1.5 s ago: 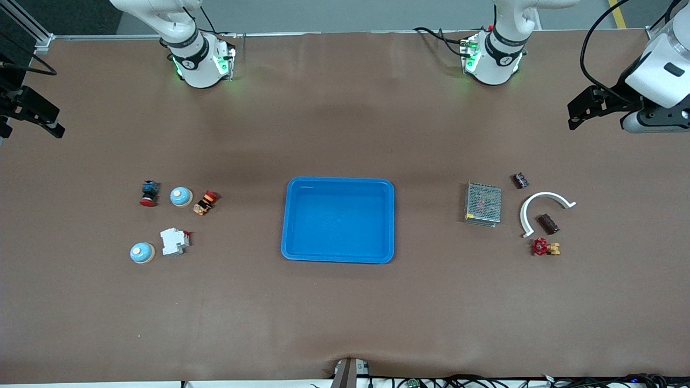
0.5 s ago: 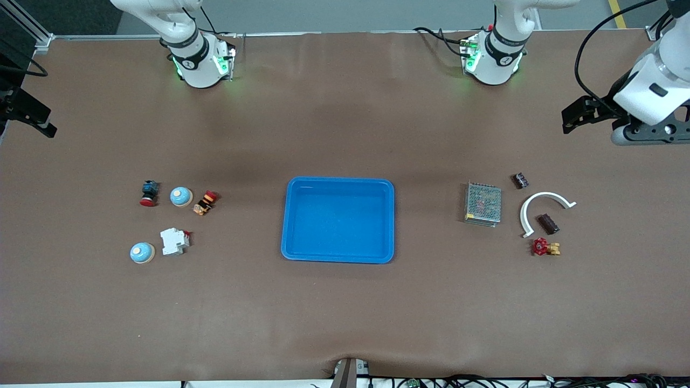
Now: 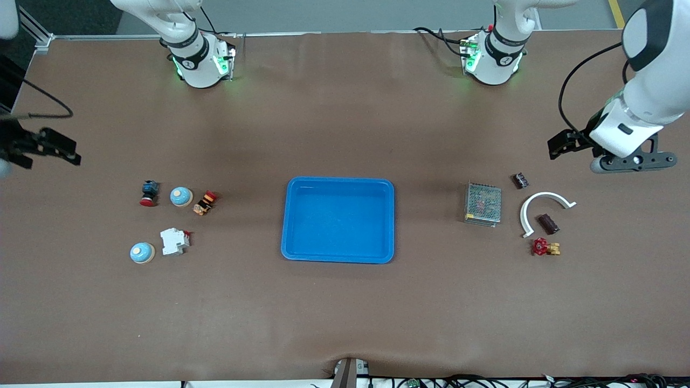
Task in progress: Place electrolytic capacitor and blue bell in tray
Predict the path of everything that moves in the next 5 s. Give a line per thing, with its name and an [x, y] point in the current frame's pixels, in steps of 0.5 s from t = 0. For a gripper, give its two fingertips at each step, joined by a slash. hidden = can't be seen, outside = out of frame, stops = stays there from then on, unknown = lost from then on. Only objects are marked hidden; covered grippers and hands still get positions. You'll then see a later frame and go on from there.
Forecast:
short dark electrolytic capacitor: [521, 180] [521, 180] [521, 180] [521, 180] [521, 180] [520, 180] [514, 187] [504, 190] [448, 192] [388, 199] [364, 207]
robot's left gripper: [552, 156]/[592, 154] [531, 166]/[564, 160] [526, 169]/[553, 162] [528, 176]/[549, 169] [518, 184]/[537, 177] [515, 184]/[527, 179] [509, 190]/[517, 187] [500, 194]/[509, 190] [451, 196]/[461, 193] [386, 203]/[395, 198] [367, 209]/[376, 204]
robot's right gripper: [34, 165]/[79, 161] [55, 220]/[93, 205] [89, 240]/[119, 222] [105, 253]/[131, 233] [113, 257]/[138, 237] [121, 262]/[145, 243] [125, 262]/[149, 244] [126, 262]/[150, 243] [128, 261]/[150, 244] [132, 259]/[148, 247] [128, 263]/[145, 250]

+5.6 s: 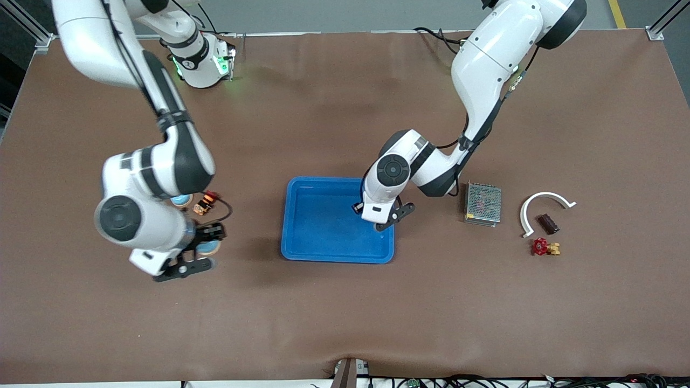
blue bell: [208, 244] [270, 224] [302, 218] [309, 212] [314, 207] stops
robot's left gripper: [362, 209]/[375, 200] [374, 235]/[397, 217] [453, 244]/[480, 227] [509, 247]/[538, 233] [536, 240]/[562, 226] [534, 229]/[558, 216] [532, 225]/[555, 213] [535, 223]/[557, 212] [538, 221]/[559, 211] [539, 222]/[554, 215] [545, 225]/[553, 221]
robot's right gripper: [194, 243]/[217, 237] [260, 219]/[283, 219] [292, 213]/[312, 214] [300, 205]/[320, 205] [304, 202]/[323, 202] [303, 204]/[322, 204] [306, 204]/[325, 204] [302, 202]/[330, 201] [253, 185]/[286, 178] [172, 174]/[207, 160] [129, 176]/[161, 159]

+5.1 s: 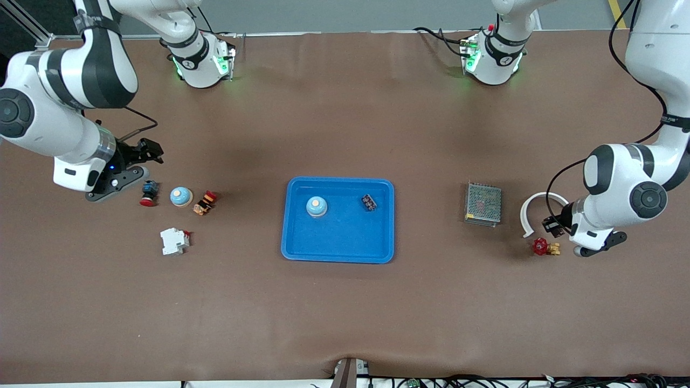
blue bell: [181, 196] [181, 196] [181, 196] [181, 196] [181, 196] [181, 196] [181, 196] [181, 196] [181, 196] [180, 197] [158, 199]
long dark electrolytic capacitor: [553, 227] [519, 234] [453, 239] [403, 240] [367, 237] stops
robot's left gripper: [545, 225]/[553, 221] [515, 233]/[524, 228] [454, 236]/[461, 229] [400, 238]/[406, 230] [363, 237]/[368, 229] [360, 236]/[365, 227] [364, 243]/[379, 219] [406, 247]/[431, 225] [461, 237]/[494, 220] [517, 208]/[559, 196] [554, 170]/[601, 164]
robot's right gripper: [128, 177]/[160, 160] [134, 187]/[163, 171] [141, 194]/[168, 178] [153, 203]/[178, 187] [159, 206]/[184, 190] [165, 207]/[189, 191] [167, 206]/[190, 190] [168, 205]/[191, 190] [171, 204]/[190, 192] [172, 204]/[188, 193] [151, 202]/[169, 190]

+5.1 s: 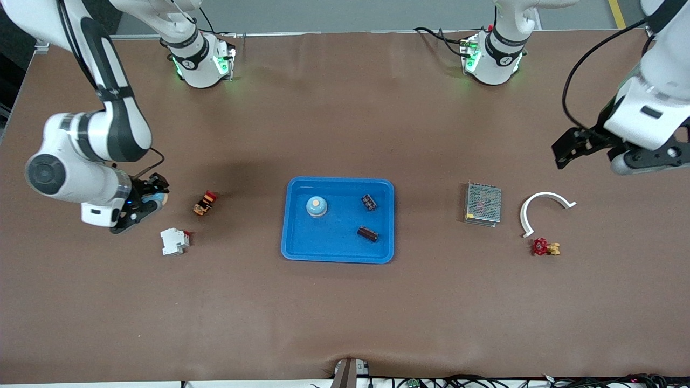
blue bell: [155, 199] [202, 199] [265, 211] [294, 225] [308, 228] [315, 228] stops
robot's left gripper: [559, 165]/[606, 159] [578, 138]/[626, 134] [584, 131]/[632, 128] [576, 126]/[623, 124] [571, 124]/[618, 123] [559, 125]/[606, 125] [554, 131]/[600, 131] [555, 131]/[601, 131] [555, 130]/[601, 130] [554, 131]/[601, 131] [557, 136]/[603, 136]
robot's right gripper: [147, 202]/[166, 190] [190, 196]/[215, 189] [257, 210]/[280, 209] [284, 224]/[305, 223] [301, 226]/[321, 226] [305, 226]/[325, 226] [303, 228]/[329, 228] [300, 217]/[330, 216] [268, 153]/[305, 150] [192, 123]/[233, 116] [101, 118]/[141, 111]

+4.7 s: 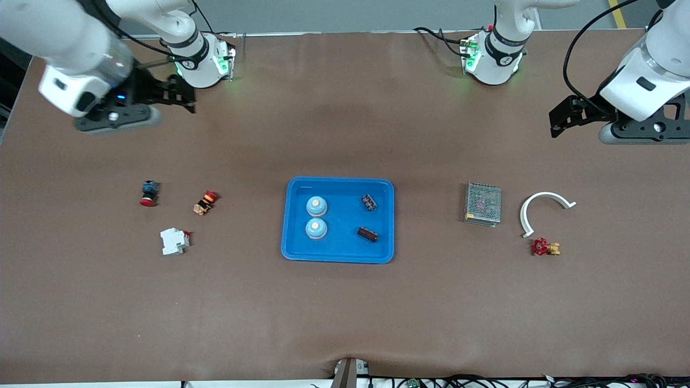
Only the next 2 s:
robot's right gripper: [150, 117]/[191, 109] [76, 126]/[116, 123] [44, 129]/[87, 128] [31, 127]/[76, 127] [34, 130]/[78, 130]

